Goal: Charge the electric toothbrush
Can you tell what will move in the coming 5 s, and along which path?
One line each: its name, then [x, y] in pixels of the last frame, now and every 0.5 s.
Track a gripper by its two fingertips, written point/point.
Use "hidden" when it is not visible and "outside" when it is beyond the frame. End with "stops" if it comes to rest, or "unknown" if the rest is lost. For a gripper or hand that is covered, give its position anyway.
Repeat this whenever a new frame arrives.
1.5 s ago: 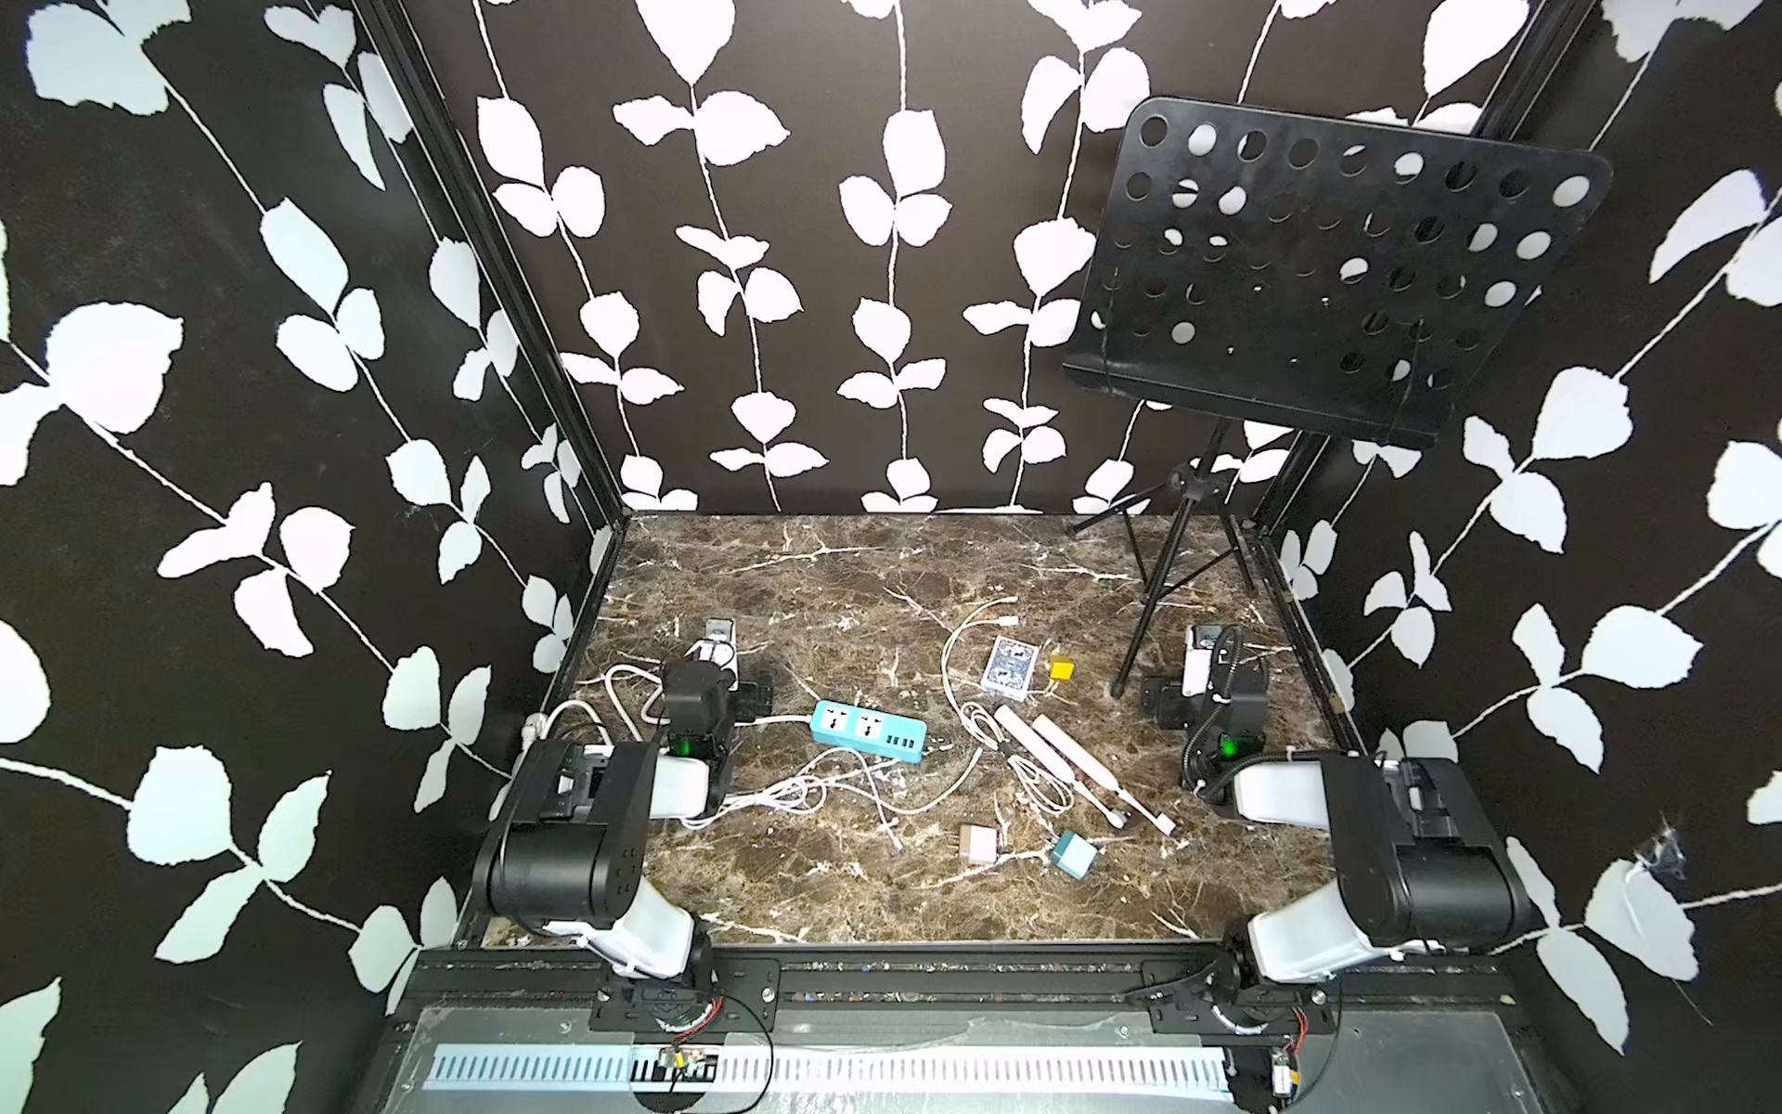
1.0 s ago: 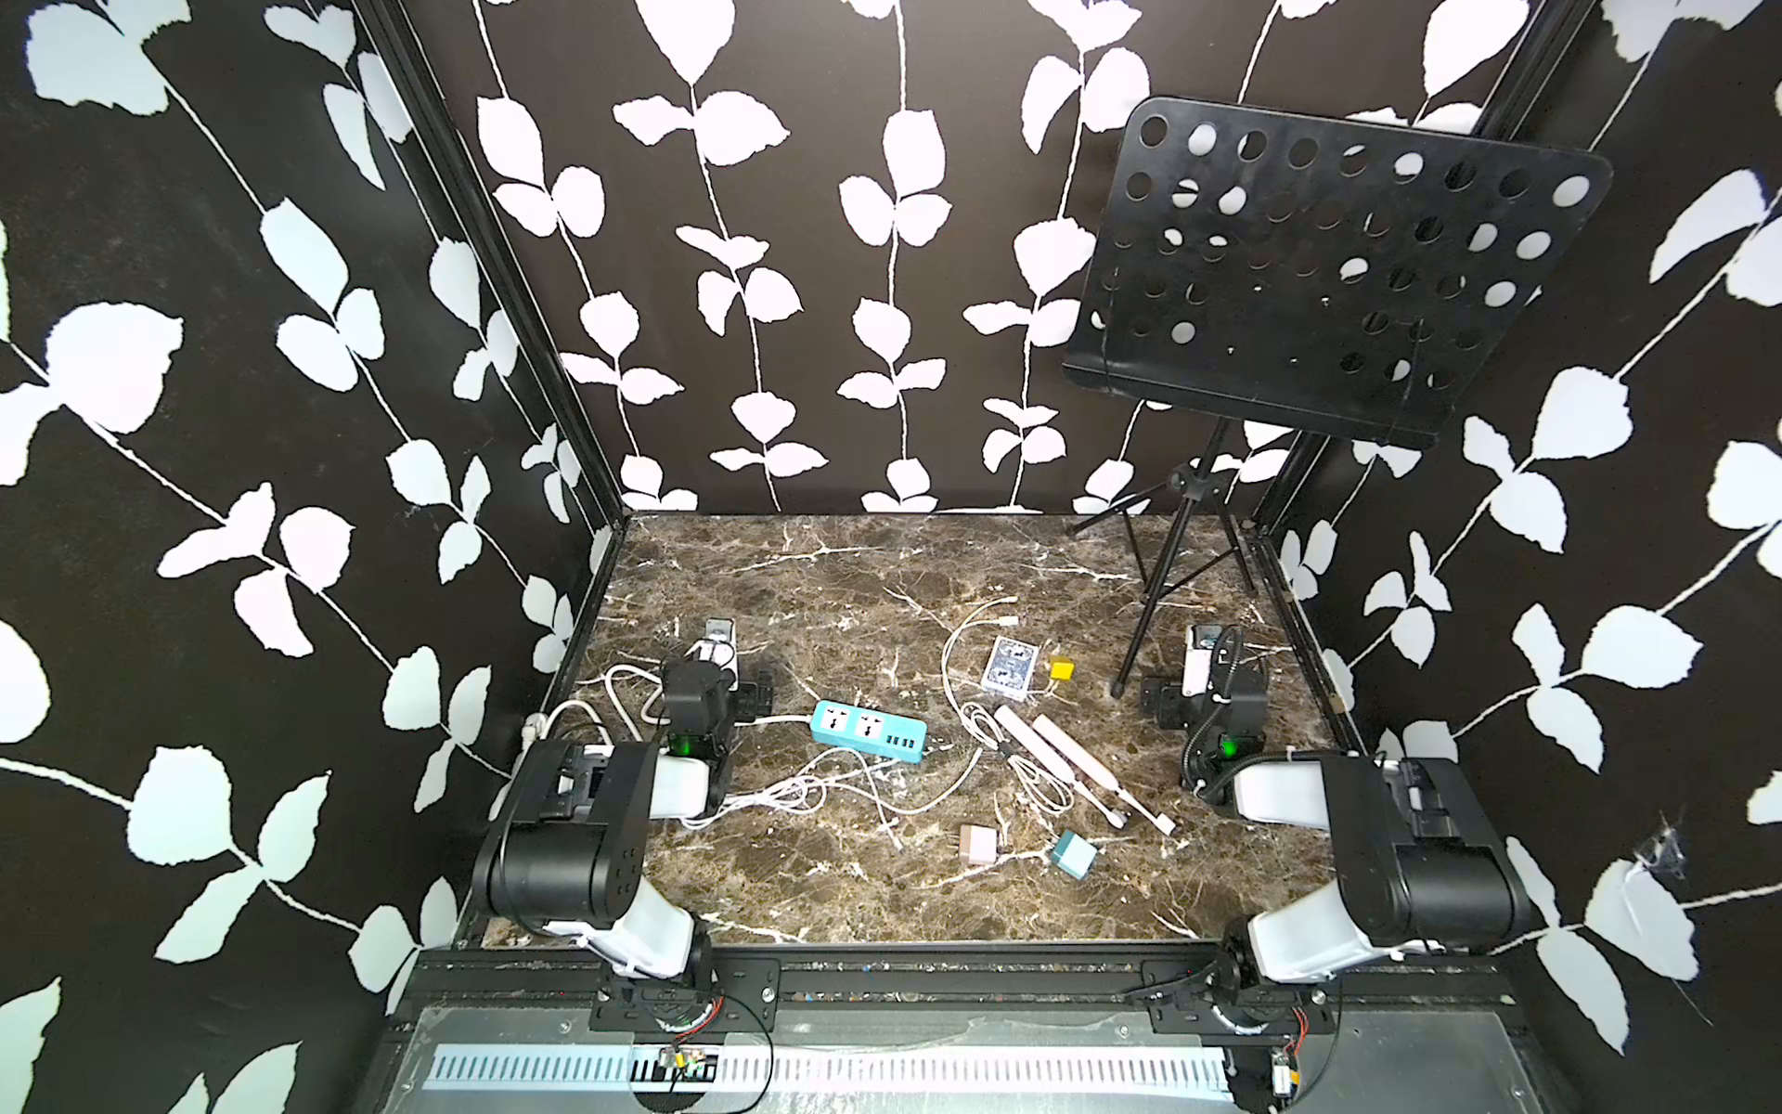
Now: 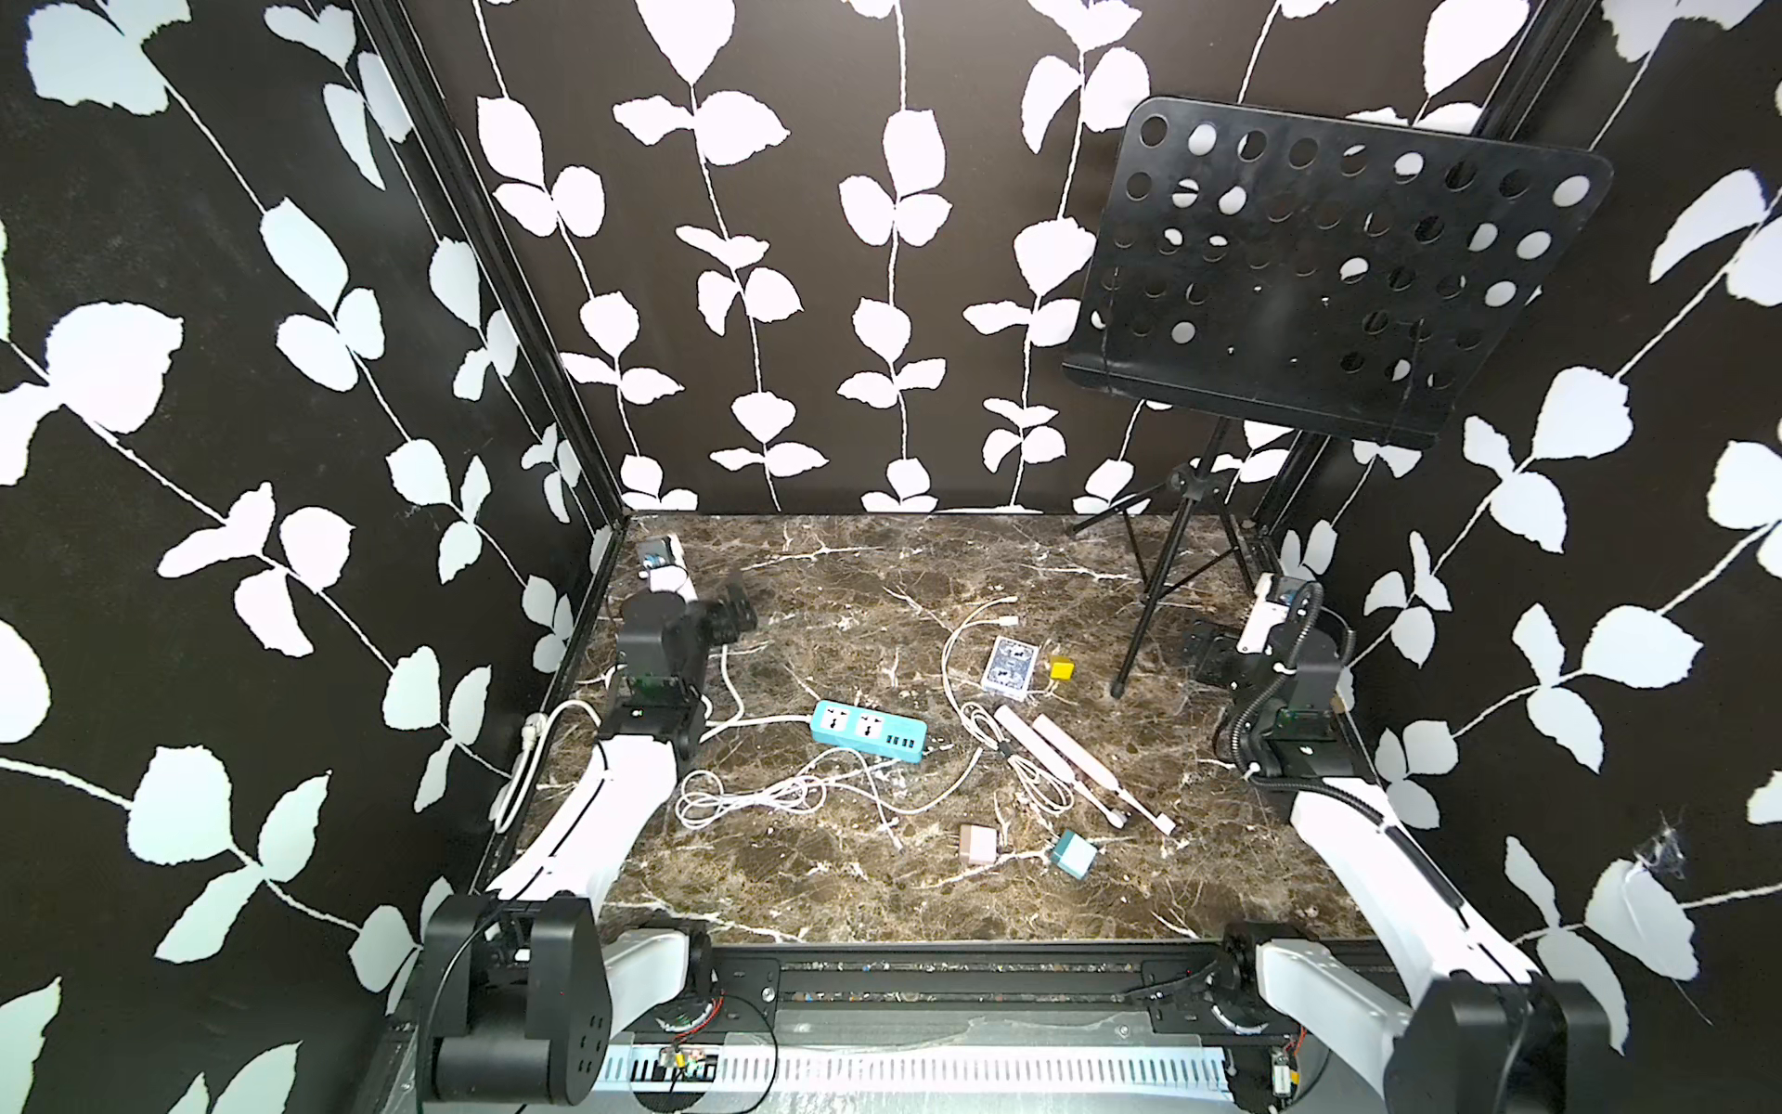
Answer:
teal power strip: [869, 732] [869, 732] [869, 732] [868, 727] [867, 717] [866, 707] [844, 696] stops
left gripper: [718, 613]/[752, 613] [744, 650]/[770, 661] [769, 687]/[789, 710] [783, 699]/[799, 726] [790, 695]/[803, 721] [796, 691]/[807, 716] [785, 677]/[799, 702] [785, 677]/[802, 705] [869, 745]/[865, 773] [952, 813]/[928, 841] [977, 830]/[954, 858]
right gripper: [1183, 657]/[1211, 643] [1055, 692]/[1080, 672] [926, 727]/[949, 701] [870, 737]/[893, 710] [864, 731]/[888, 704] [858, 724]/[883, 699] [830, 705]/[863, 693] [833, 710]/[866, 696] [922, 746]/[939, 723] [1012, 781]/[1013, 749] [1051, 787]/[1048, 755]

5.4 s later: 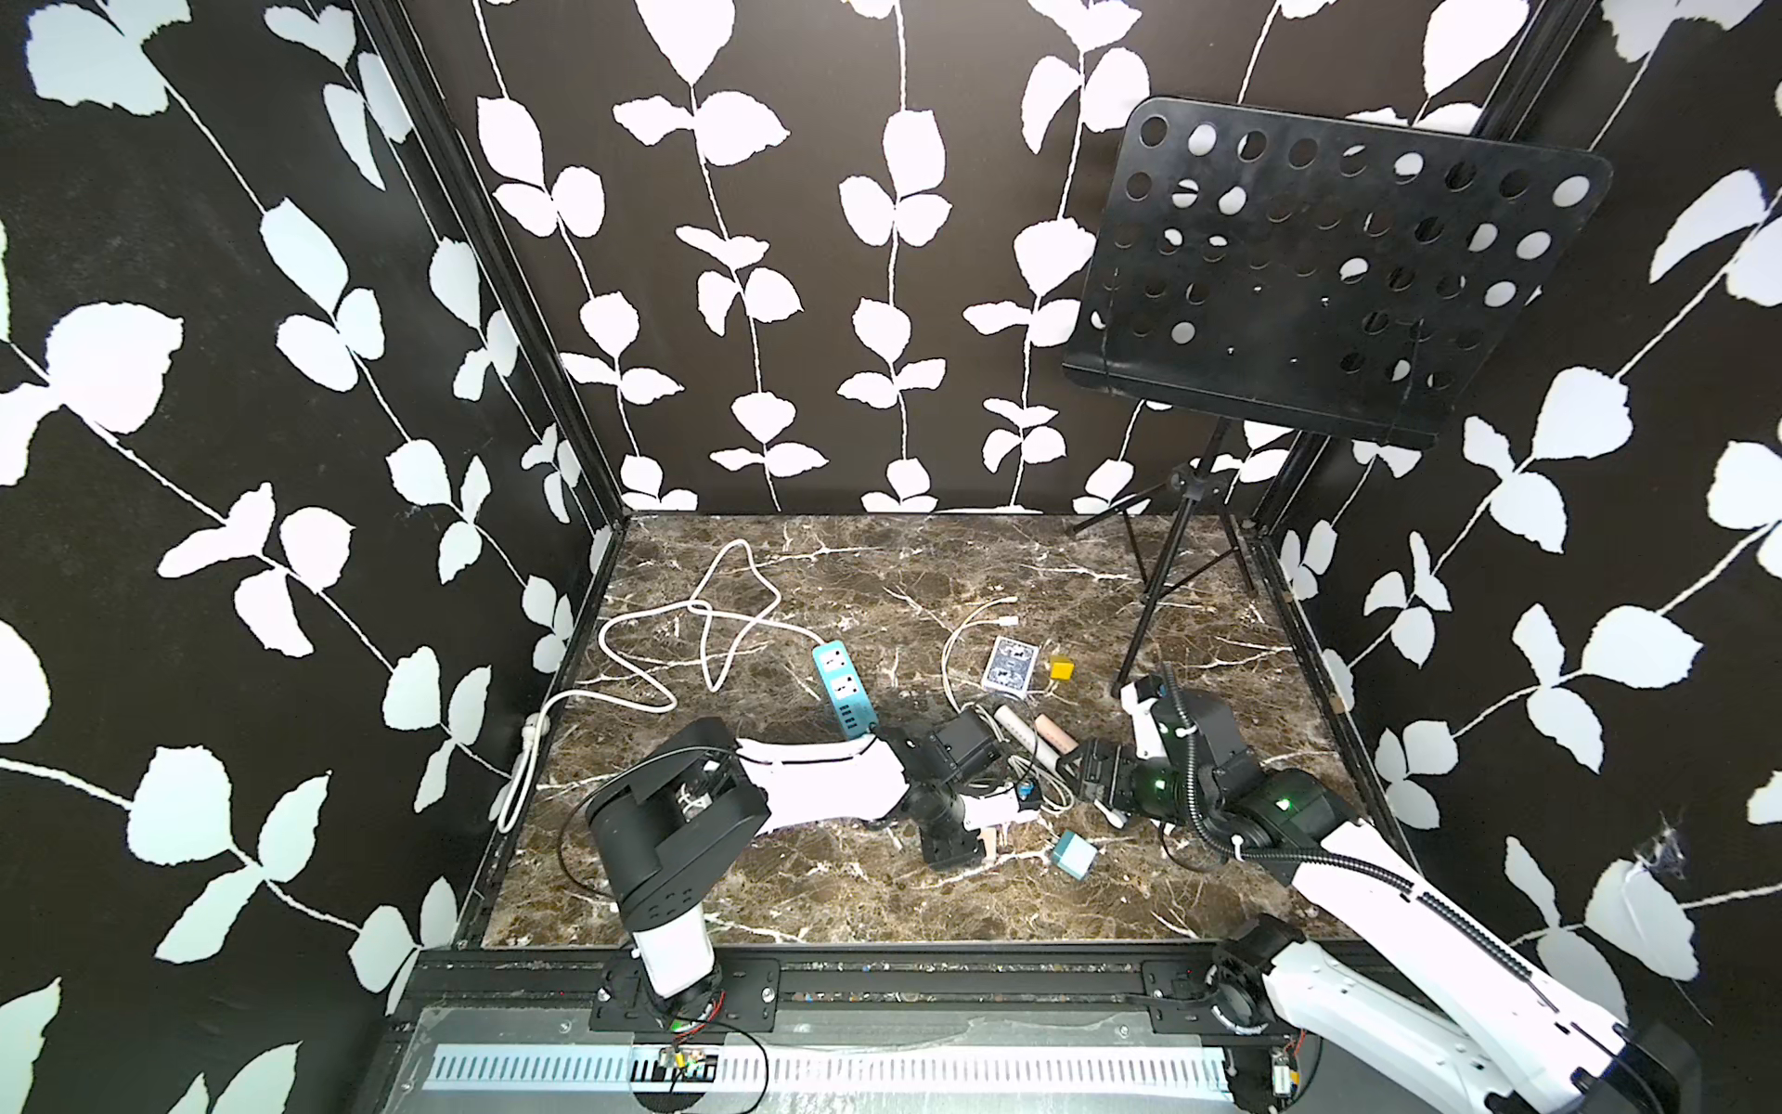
teal power strip: [844, 693] [844, 693] [844, 693] [844, 693] [844, 693] [844, 693] [844, 693] [844, 693] [861, 716] [868, 726] [872, 729]
pink charger plug: [977, 844] [994, 810] hidden hidden hidden [941, 674] hidden hidden hidden [866, 666] [867, 672]
left gripper: [986, 833]/[966, 861] [1000, 799]/[983, 827] [1022, 771]/[1011, 794] [1022, 763]/[1011, 785] [961, 742]/[945, 773] [899, 721]/[880, 760] [840, 646]/[830, 679] [824, 620]/[814, 648] [845, 650]/[827, 673] [822, 653]/[812, 677] [807, 659]/[805, 684]
right gripper: [1072, 785]/[1069, 755] [1069, 783]/[1066, 752] [1028, 788]/[1028, 760] [1019, 777]/[1019, 755] [980, 731]/[977, 706] [941, 685]/[936, 657] [885, 653]/[880, 629] [865, 641]/[860, 618] [868, 645]/[860, 623] [860, 664]/[874, 651] [858, 675]/[879, 664]

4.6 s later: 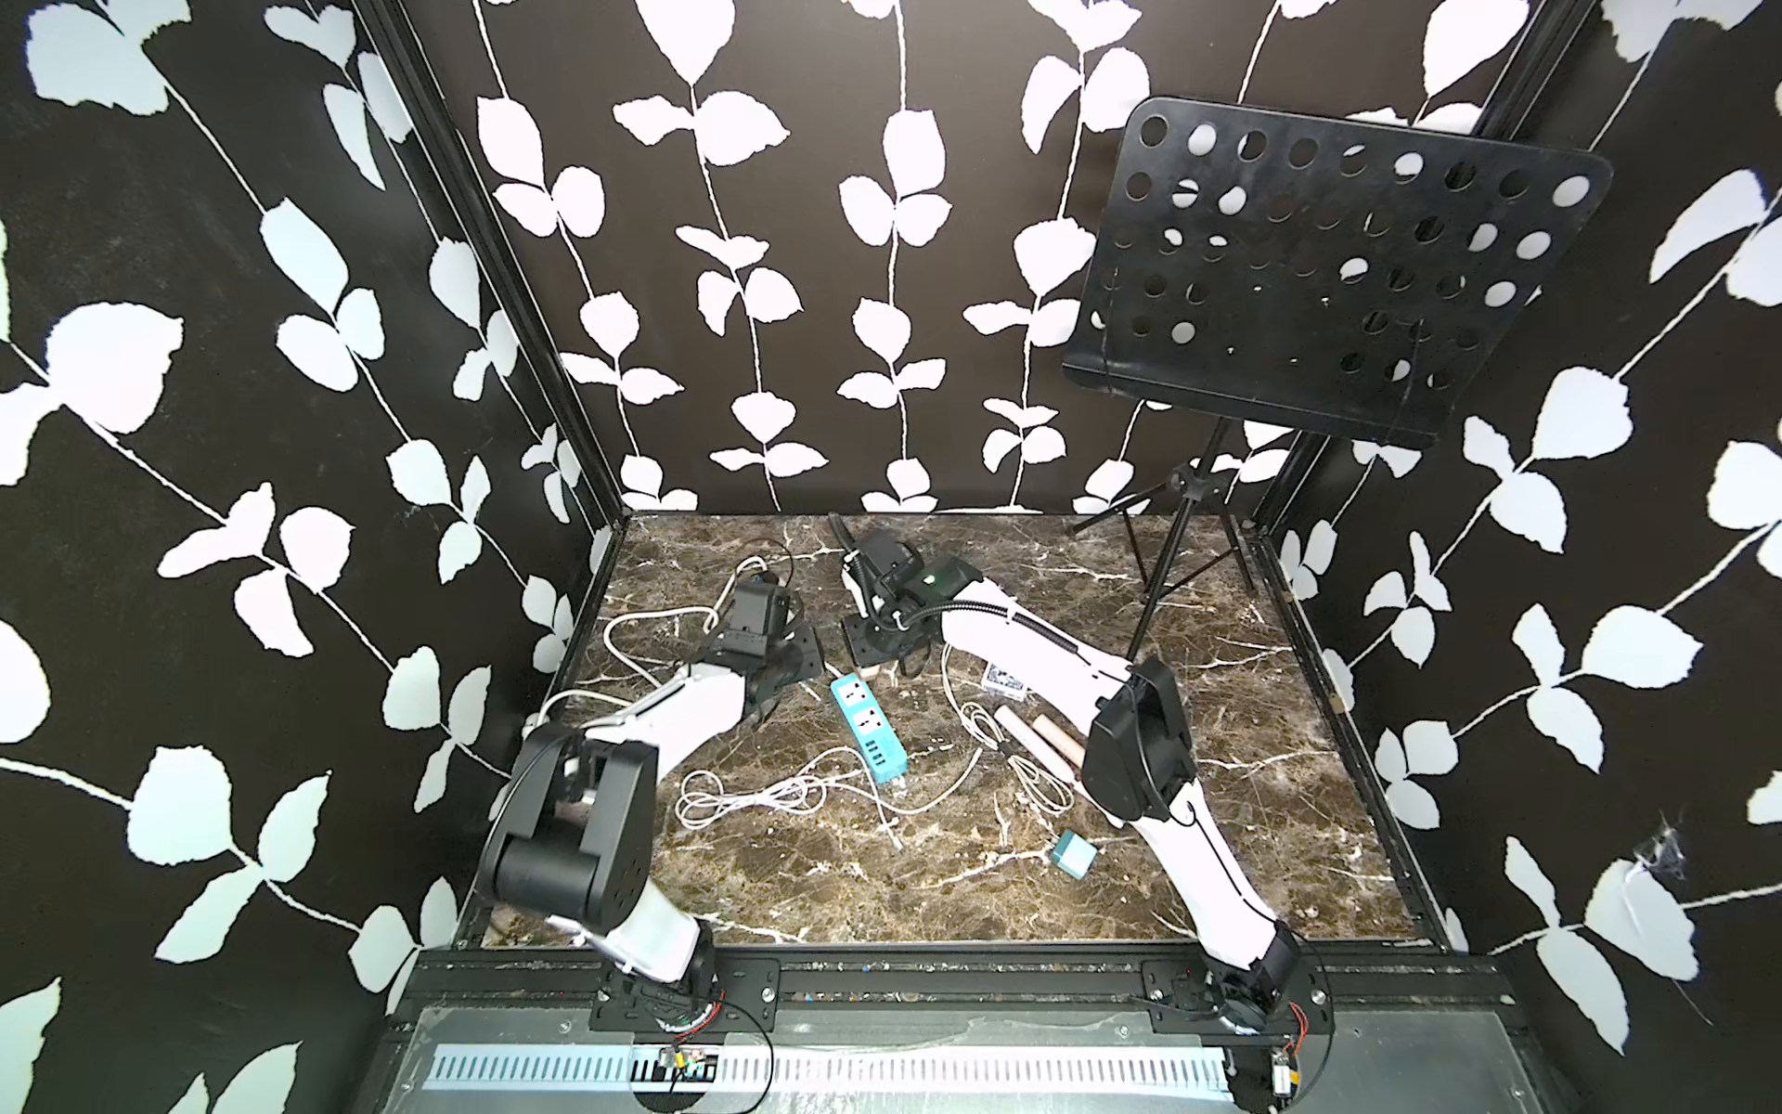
left gripper: [816, 652]/[807, 677] [805, 661]/[804, 686] [795, 670]/[800, 695] [788, 679]/[797, 704] [785, 686]/[796, 711] [790, 693]/[798, 719] [811, 707]/[808, 737] [891, 779]/[875, 808] [977, 797]/[952, 824] stops
right gripper: [858, 668]/[877, 657] [858, 677]/[879, 665] [858, 685]/[882, 674] [858, 688]/[883, 677] [858, 693]/[884, 682] [867, 691]/[890, 677] [903, 693]/[898, 663] [968, 747]/[955, 714] [1016, 755]/[1008, 727] [1041, 746]/[1036, 719] [1030, 746]/[1025, 719]

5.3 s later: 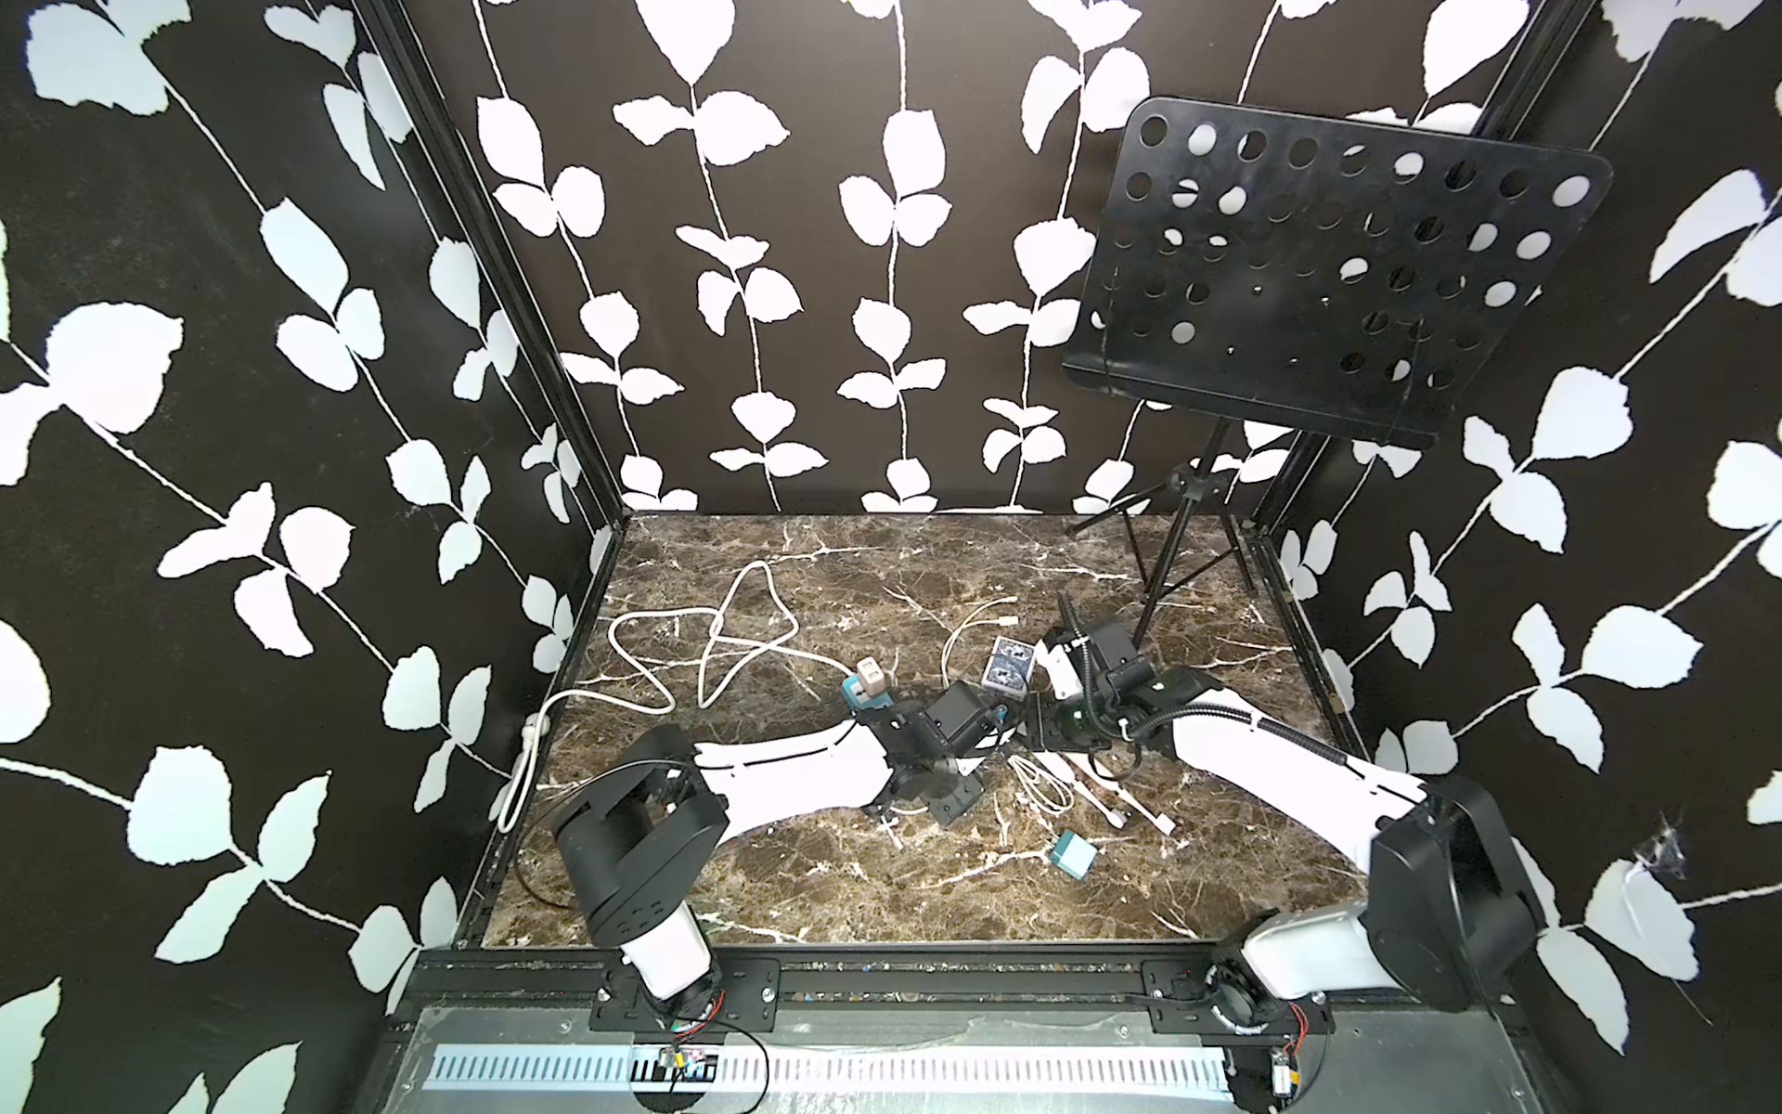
left gripper: [963, 808]/[949, 824] [956, 813]/[946, 824] [946, 814]/[937, 822] [922, 810]/[914, 819] [900, 810]/[892, 819] [895, 807]/[887, 815] [888, 789]/[880, 797] [869, 763]/[860, 771] [858, 760]/[849, 769] [849, 724]/[841, 733] [877, 677]/[874, 685]
right gripper: [1016, 746]/[1011, 719] [1022, 745]/[1016, 717] [1012, 737]/[1008, 710] [981, 728]/[978, 703] [958, 739]/[953, 715] [952, 750]/[944, 727] [958, 726]/[954, 704] [950, 688]/[952, 671] [933, 677]/[936, 668] [936, 668]/[938, 657] [955, 713]/[966, 688]

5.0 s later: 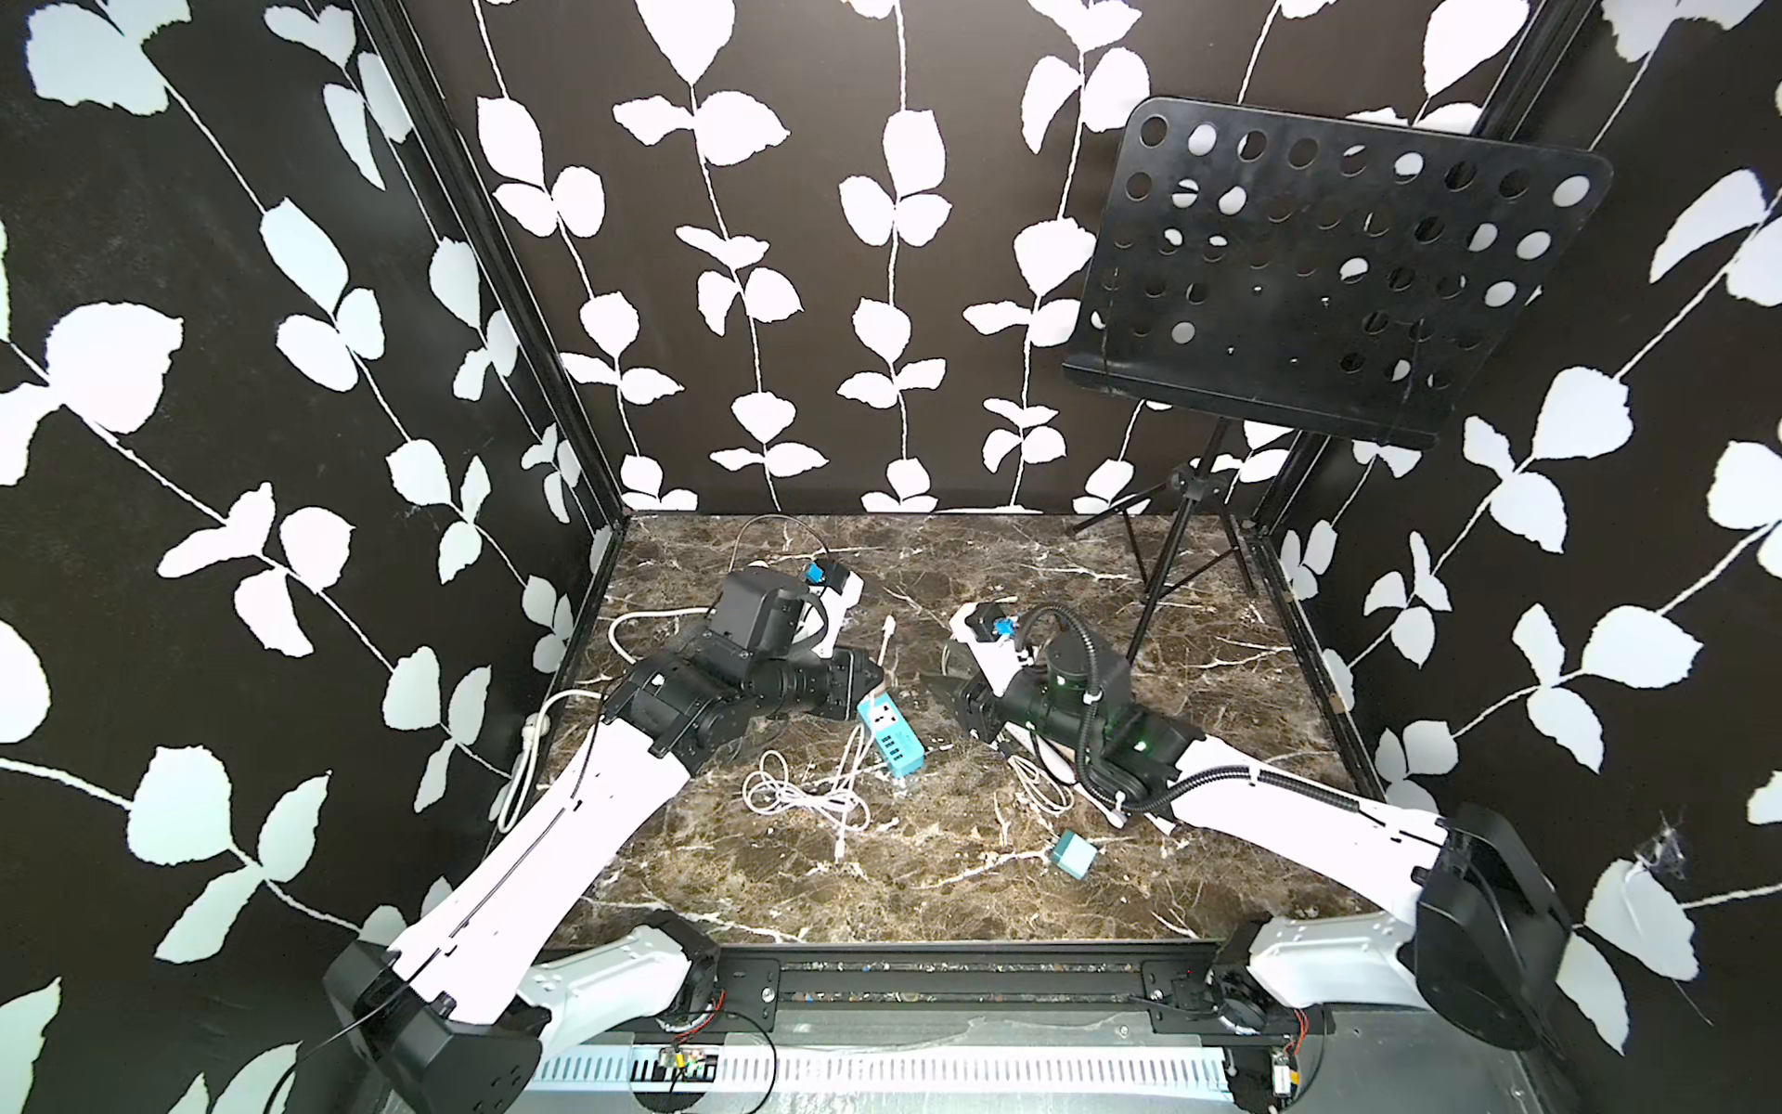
white USB charging cable: [819, 780] [819, 780] [838, 783] [844, 784] [858, 780] [904, 751] [950, 722] [976, 706] [989, 700] [991, 699] [973, 690]
left gripper: [877, 677]/[874, 685] [880, 674]/[880, 682] [880, 671]/[880, 680] [881, 667]/[881, 678] [882, 663]/[881, 679] [876, 667]/[874, 688] [871, 670]/[866, 698] [883, 692]/[866, 716] [906, 726]/[871, 739] [917, 732]/[874, 741] [894, 764]/[848, 768]
right gripper: [955, 713]/[966, 688] [905, 663]/[922, 641] [891, 646]/[908, 618] [886, 648]/[898, 626] [889, 643]/[897, 627] [920, 615]/[924, 603] [951, 588]/[952, 578] [967, 578]/[967, 570] [973, 581]/[973, 573] [970, 582]/[970, 574] [942, 591]/[942, 583]

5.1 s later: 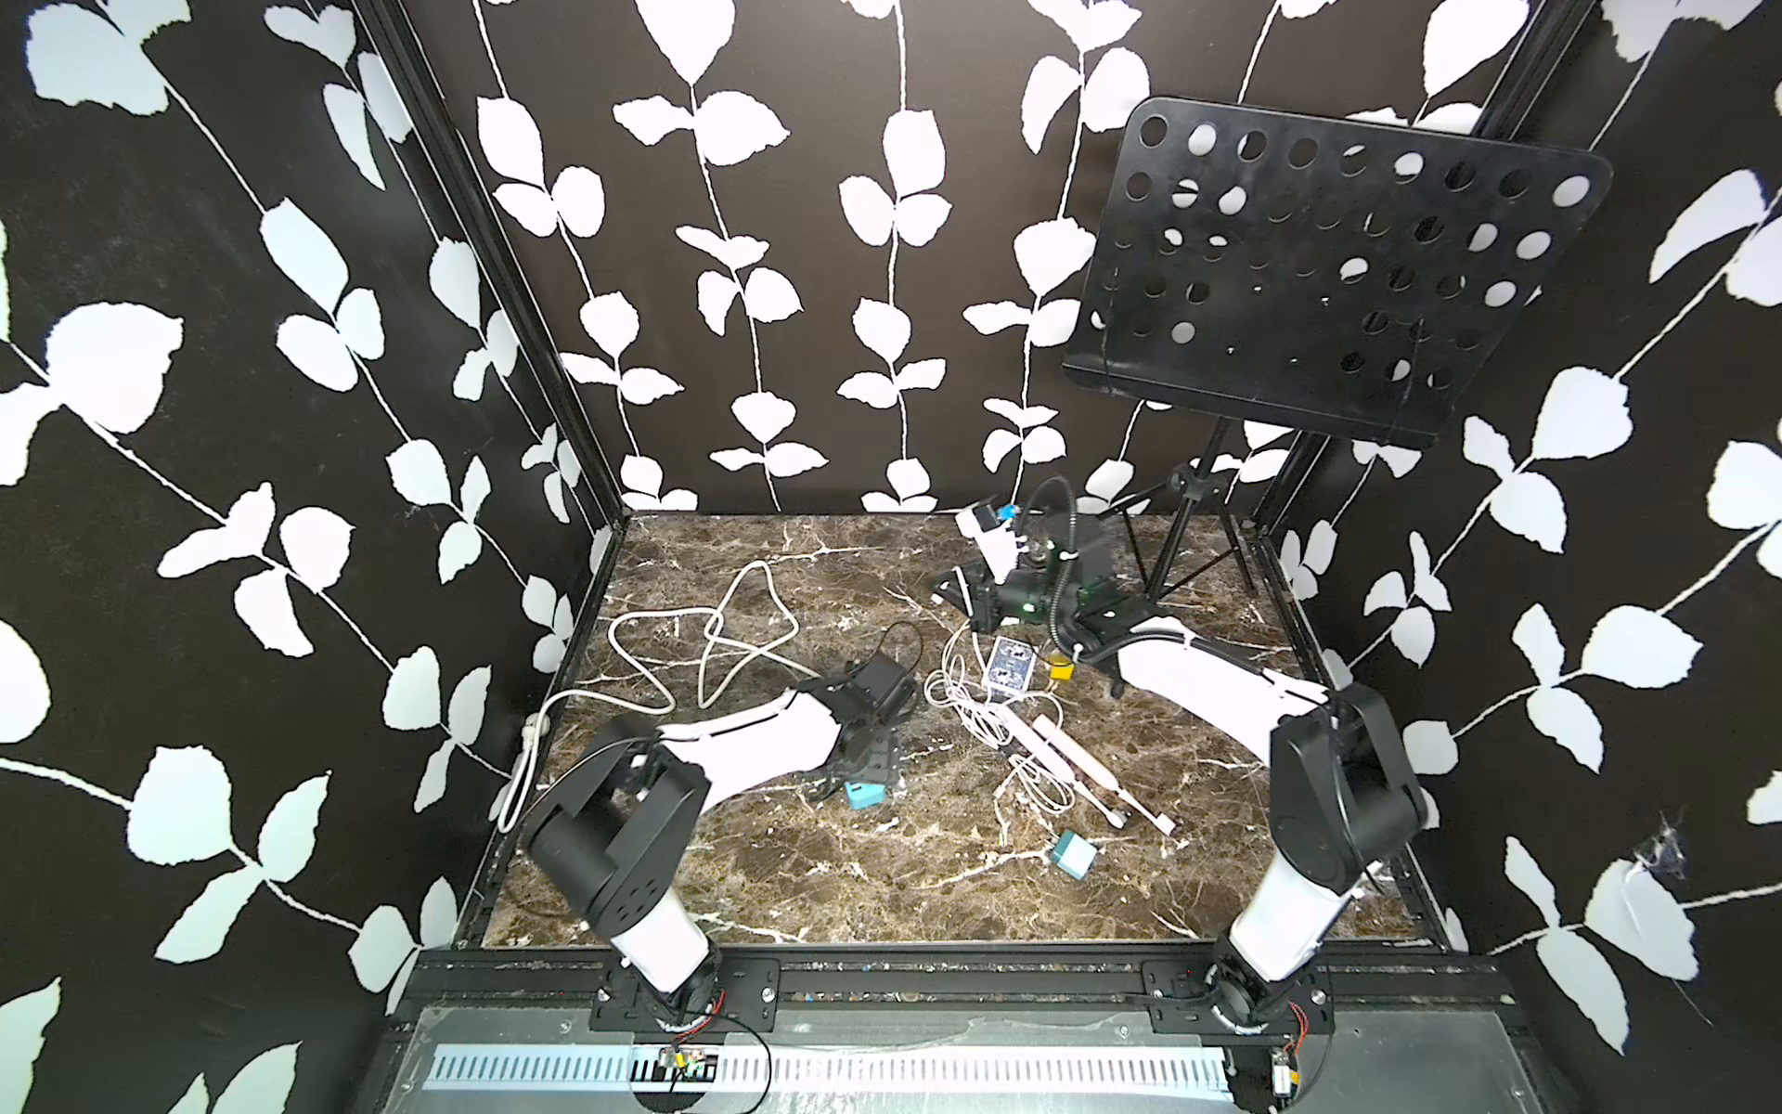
white USB charging cable: [969, 688] [942, 706] [916, 725] [905, 734] stops
left gripper: [888, 771]/[841, 774] [843, 752]/[813, 765] [798, 732]/[785, 756] [780, 725]/[774, 753] stops
right gripper: [936, 593]/[936, 585] [891, 628]/[890, 620] [847, 663]/[845, 654] [829, 681]/[826, 673] [827, 688]/[824, 680] stops

